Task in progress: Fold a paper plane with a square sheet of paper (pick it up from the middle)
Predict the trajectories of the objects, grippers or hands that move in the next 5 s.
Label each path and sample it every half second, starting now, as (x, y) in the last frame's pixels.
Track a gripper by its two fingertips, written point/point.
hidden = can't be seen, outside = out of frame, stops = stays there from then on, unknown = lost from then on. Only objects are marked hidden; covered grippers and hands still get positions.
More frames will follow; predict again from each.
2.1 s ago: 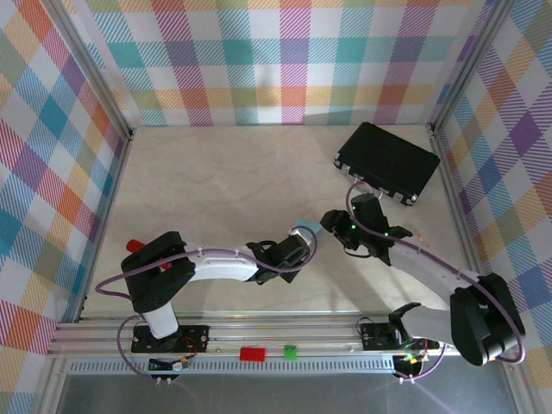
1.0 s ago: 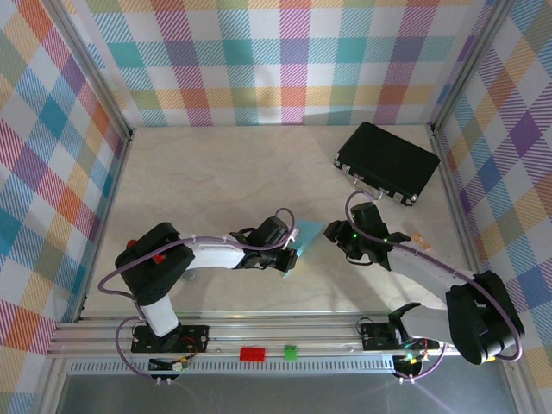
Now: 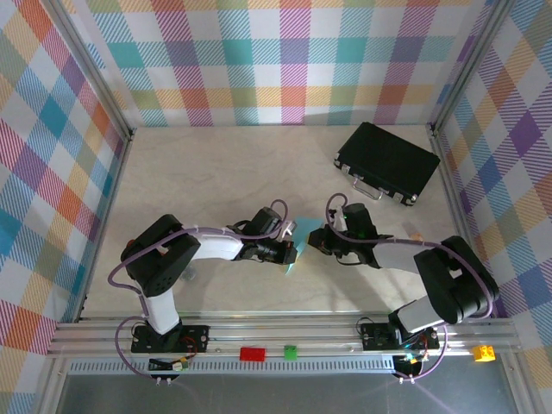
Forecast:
robot's left gripper: (295, 257)/(296, 257) (296, 257)/(296, 257) (295, 256)/(295, 256) (294, 255)/(294, 255) (294, 255)/(294, 255) (294, 255)/(294, 255) (291, 259)/(293, 258) (288, 263)/(290, 263) (286, 252)/(287, 252) (302, 246)/(302, 246) (298, 252)/(299, 252)

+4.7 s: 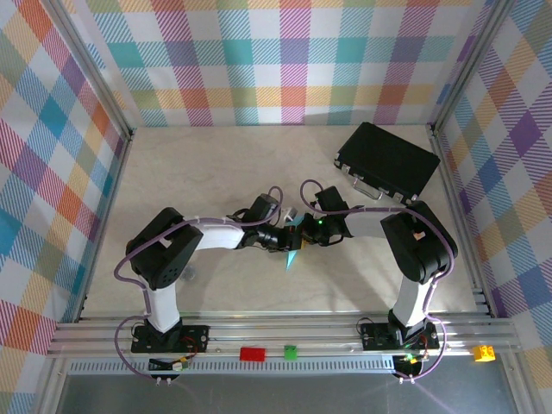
robot's left gripper: (302, 246)/(302, 246) (296, 254)/(297, 254) (286, 264)/(286, 264) (275, 272)/(275, 272) (297, 254)/(297, 254) (279, 277)/(279, 277) (292, 245)/(293, 245) (294, 249)/(294, 249) (290, 256)/(290, 256) stops
robot's right gripper: (297, 237)/(297, 237) (296, 237)/(297, 237) (296, 237)/(297, 237) (296, 237)/(296, 237) (296, 237)/(296, 237) (296, 237)/(296, 237) (296, 237)/(296, 238) (295, 237)/(296, 238) (297, 229)/(298, 230) (291, 243)/(291, 243) (306, 228)/(306, 228)

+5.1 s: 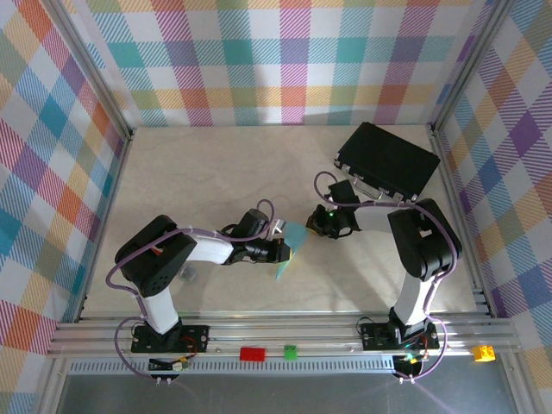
robot's left gripper: (290, 257)/(290, 257) (290, 257)/(290, 257) (291, 256)/(291, 256) (292, 256)/(292, 256) (302, 250)/(302, 250) (287, 267)/(287, 267) (277, 269)/(277, 269) (276, 256)/(276, 256) (276, 248)/(278, 247) (280, 246)/(283, 245) (284, 248)/(287, 247)
robot's right gripper: (308, 227)/(308, 227) (316, 219)/(316, 219) (300, 229)/(300, 229) (303, 233)/(303, 233) (303, 233)/(303, 233) (303, 233)/(303, 233) (302, 233)/(302, 233) (300, 228)/(302, 229) (303, 235)/(308, 238) (301, 241)/(305, 243) (300, 247)/(303, 249)

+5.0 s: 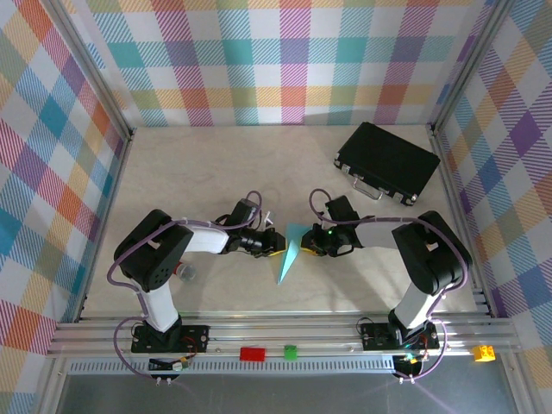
light blue folded paper: (292, 247) (288, 244) (276, 237) (275, 241) stops
robot's left gripper: (284, 248)/(287, 247) (287, 245)/(287, 245) (271, 238)/(272, 238) (270, 241)/(271, 241) (268, 242)/(272, 243) (267, 239)/(276, 239) (267, 243)/(277, 244) (269, 249)/(279, 250) (271, 251)/(276, 252) stops
robot's right gripper: (300, 247)/(303, 249) (300, 246)/(303, 249) (291, 232)/(299, 237) (276, 237)/(284, 241) (283, 244)/(283, 244) stops

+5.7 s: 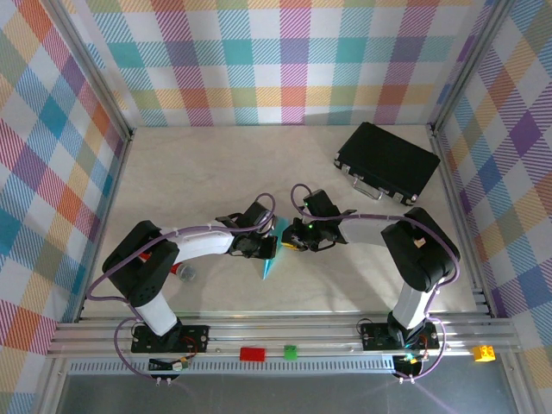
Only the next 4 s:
light blue folded paper: (273, 243) (270, 235) stops
robot's left gripper: (271, 252)/(273, 252) (264, 239)/(266, 239) (264, 238)/(265, 239) (264, 241)/(266, 241) (260, 240)/(268, 241) (261, 242)/(272, 243) (261, 234)/(274, 234) (216, 206)/(245, 205) (161, 217)/(191, 213)
robot's right gripper: (281, 243)/(284, 244) (304, 236)/(310, 240) (309, 241)/(315, 245) (309, 241)/(316, 245) (308, 241)/(315, 245) (313, 236)/(321, 241) (320, 234)/(329, 239) (344, 205)/(367, 210) (365, 208)/(392, 208)

